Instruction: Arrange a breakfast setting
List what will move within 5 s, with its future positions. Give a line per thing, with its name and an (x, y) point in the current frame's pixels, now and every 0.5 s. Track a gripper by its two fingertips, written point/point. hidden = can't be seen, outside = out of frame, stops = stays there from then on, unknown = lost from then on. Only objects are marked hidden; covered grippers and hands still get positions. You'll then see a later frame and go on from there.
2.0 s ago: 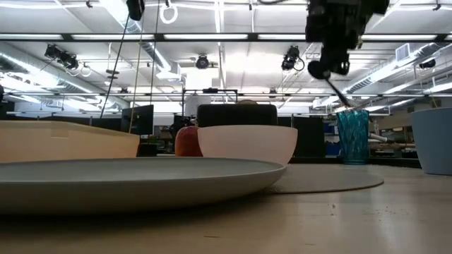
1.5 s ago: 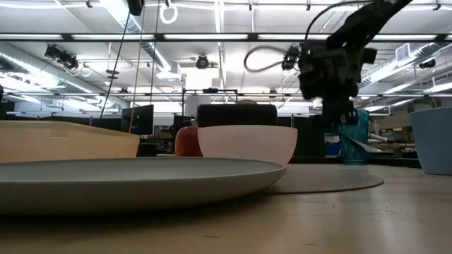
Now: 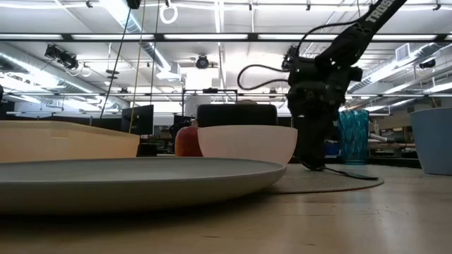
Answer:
bagel half: (247, 114) (247, 114) (247, 114) (247, 114) (247, 114) (241, 94) (226, 47) (212, 0) (167, 44) (120, 102) (107, 142)
robot's right gripper: (303, 143)/(306, 148) (282, 79)/(284, 84) (250, 77)/(253, 79) (242, 101)/(245, 102) (241, 104)/(242, 105) (243, 89)/(244, 90) (243, 23)/(244, 26) outside outside/(180, 1) (137, 76)/(140, 86) (137, 116)/(143, 126)

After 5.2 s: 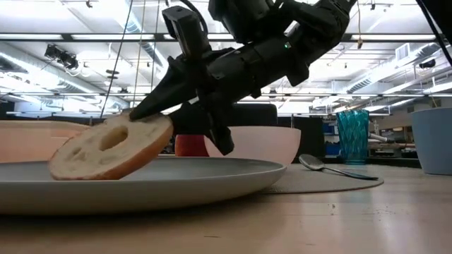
bagel half: (111, 147) (95, 169) stops
orange cereal box: hidden hidden hidden hidden hidden hidden hidden hidden hidden (438, 57) (415, 75)
robot's left gripper: outside outside outside outside (210, 4)/outside (209, 2)/outside (209, 3)/outside (209, 2)/outside outside (241, 1)/outside outside
robot's right gripper: (137, 115)/(145, 130) (205, 79)/(209, 94) outside outside outside outside outside outside outside outside outside

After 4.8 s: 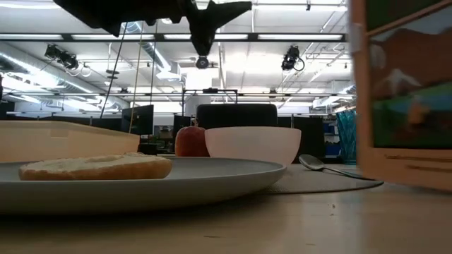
orange cereal box: (420, 74) (407, 76) (412, 76) (416, 75) (409, 76) (399, 77) (392, 77) (370, 45) (303, 7) (212, 1) hidden
robot's left gripper: (251, 5)/outside outside outside outside outside outside outside outside outside outside outside

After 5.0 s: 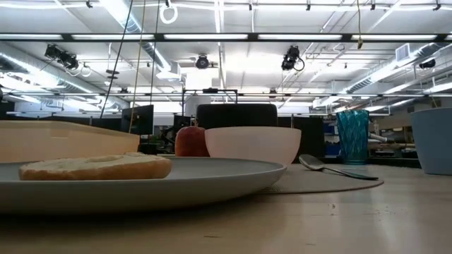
orange cereal box: hidden hidden hidden hidden hidden (343, 3) (340, 10) (347, 22) (339, 32) (319, 42) (300, 52)
robot's left gripper: outside outside outside outside outside (173, 1)/outside (183, 14)/outside (205, 36)/(215, 20) (205, 35)/(214, 19) (183, 36)/(191, 21) (163, 30)/(168, 16)
robot's right gripper: outside outside outside outside outside outside outside outside/(386, 9) outside/(375, 0) outside/(353, 5) (344, 2)/(330, 12)

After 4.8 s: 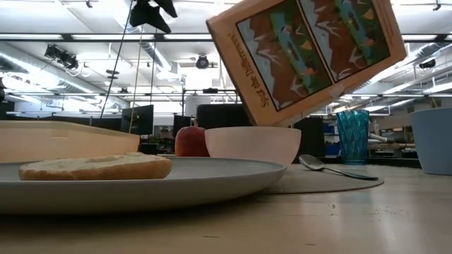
orange cereal box: (306, 49) (292, 55) (296, 52) (299, 49) (301, 45) (304, 41) (303, 41) (299, 46) (295, 52) (305, 47) (316, 40)
robot's left gripper: (170, 32)/(176, 17) (159, 26)/(164, 11) (158, 27)/(163, 13) (158, 27)/(163, 13) (158, 27)/(164, 13) (158, 28)/(163, 14) (158, 28)/(163, 14) (158, 28)/(163, 14) (151, 22)/(156, 7) (159, 11)/outside outside
robot's right gripper: outside/(337, 8) (333, 6)/(321, 15) (330, 2)/(318, 12) outside/(331, 6) (334, 3)/(323, 11) outside/(325, 4) outside/(338, 1) (317, 4)/(307, 14) (315, 5)/(304, 16) outside/(332, 3) outside/(350, 9)

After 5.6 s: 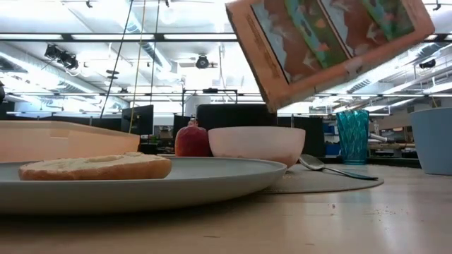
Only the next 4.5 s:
orange cereal box: (329, 32) (340, 31) (350, 26) (355, 17) (390, 6) hidden hidden hidden hidden hidden
robot's right gripper: outside outside/(367, 9) outside/(382, 8) outside/(391, 5) outside outside outside outside outside outside

